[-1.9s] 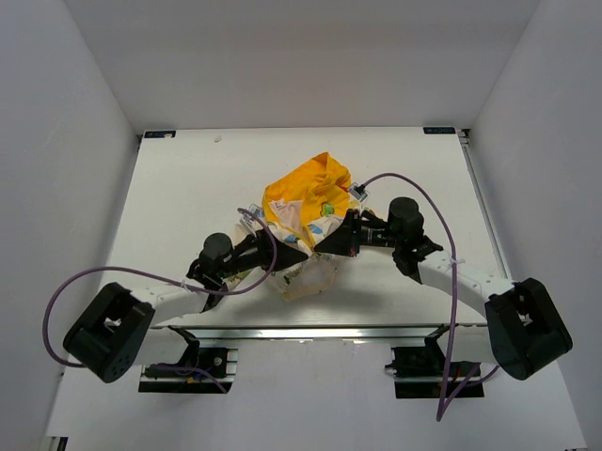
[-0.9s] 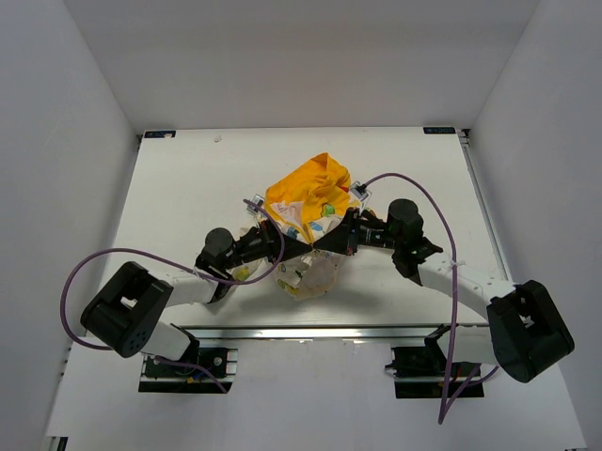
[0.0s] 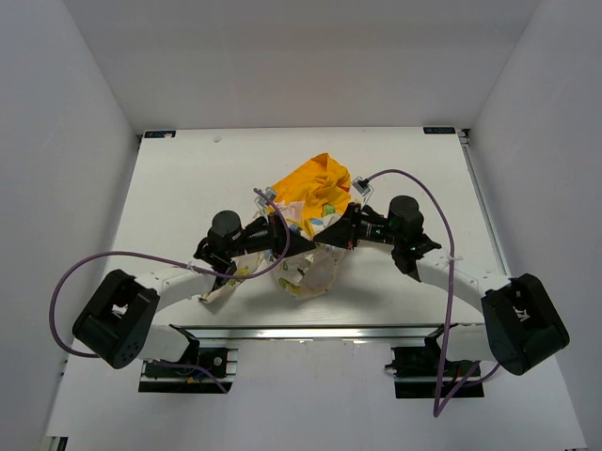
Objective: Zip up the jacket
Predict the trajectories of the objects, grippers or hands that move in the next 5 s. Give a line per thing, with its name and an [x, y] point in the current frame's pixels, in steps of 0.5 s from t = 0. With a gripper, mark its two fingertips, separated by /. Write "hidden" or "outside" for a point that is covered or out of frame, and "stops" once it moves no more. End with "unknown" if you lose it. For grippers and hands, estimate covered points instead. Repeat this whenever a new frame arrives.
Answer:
robot's left gripper: [316, 246]/[316, 246] [320, 252]/[321, 252] [321, 254]/[321, 254] [321, 262]/[329, 267] [310, 252]/[319, 254] [305, 248]/[316, 249] [308, 245]/[314, 244] [312, 242]/[313, 242] stops

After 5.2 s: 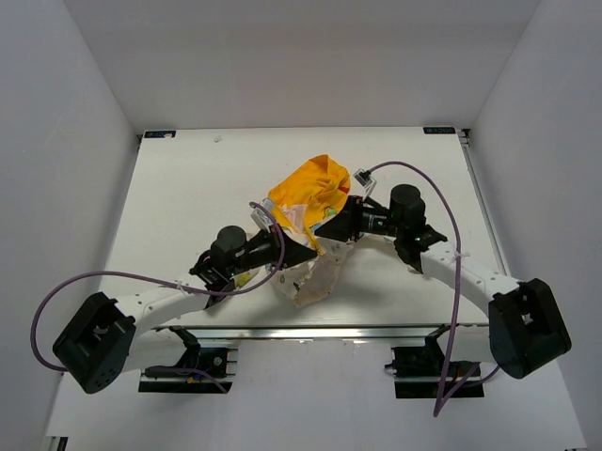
robot's left gripper: [316, 253]/[316, 253] [305, 220]/[305, 220] [290, 219]/[290, 219] [290, 221]/[290, 221] [292, 226]/[292, 226] [291, 228]/[291, 228] [288, 235]/[288, 235] [292, 243]/[292, 243] [287, 249]/[287, 249] [288, 254]/[293, 253] [280, 265]/[298, 261]
robot's right gripper: [314, 231]/[319, 230] [331, 248]/[349, 238] [312, 244]/[333, 219] [299, 243]/[316, 216] [293, 234]/[303, 219] [297, 231]/[298, 230] [299, 233]/[299, 233] [297, 232]/[297, 232] [293, 237]/[293, 237] [299, 239]/[299, 239] [302, 231]/[302, 231]

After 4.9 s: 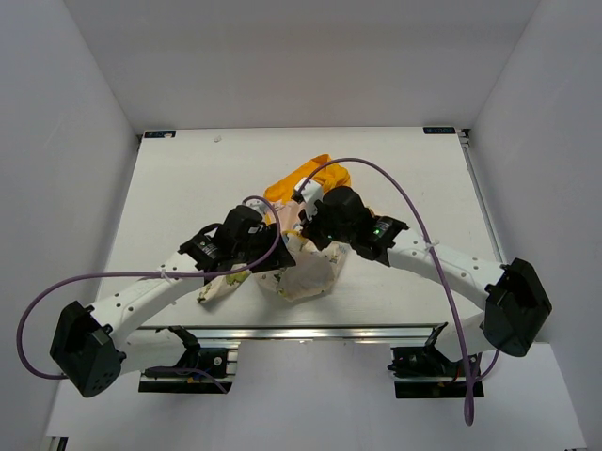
yellow and cream patterned hooded jacket: [308, 232] [308, 232] [308, 232] [308, 232] [308, 233] [308, 236] [308, 238] [308, 239] [308, 237] [310, 229] [315, 216]
robot's left gripper: [280, 265]/[295, 262] [281, 258]/[305, 253] [291, 249]/[304, 246] [299, 245]/[299, 245] [292, 257]/[292, 257] [284, 288]/[284, 288] [283, 294]/[283, 294] [268, 299]/[293, 293] [263, 262]/[289, 253] [257, 234]/[278, 222] [248, 207]/[269, 197]
robot's right gripper: [302, 232]/[302, 232] [301, 236]/[301, 236] [299, 235]/[299, 235] [298, 239]/[298, 239] [290, 235]/[290, 235] [305, 202]/[305, 202] [301, 188]/[301, 188] [320, 177]/[343, 164] [309, 251]/[328, 245] [328, 248]/[349, 248] [354, 223]/[379, 221]

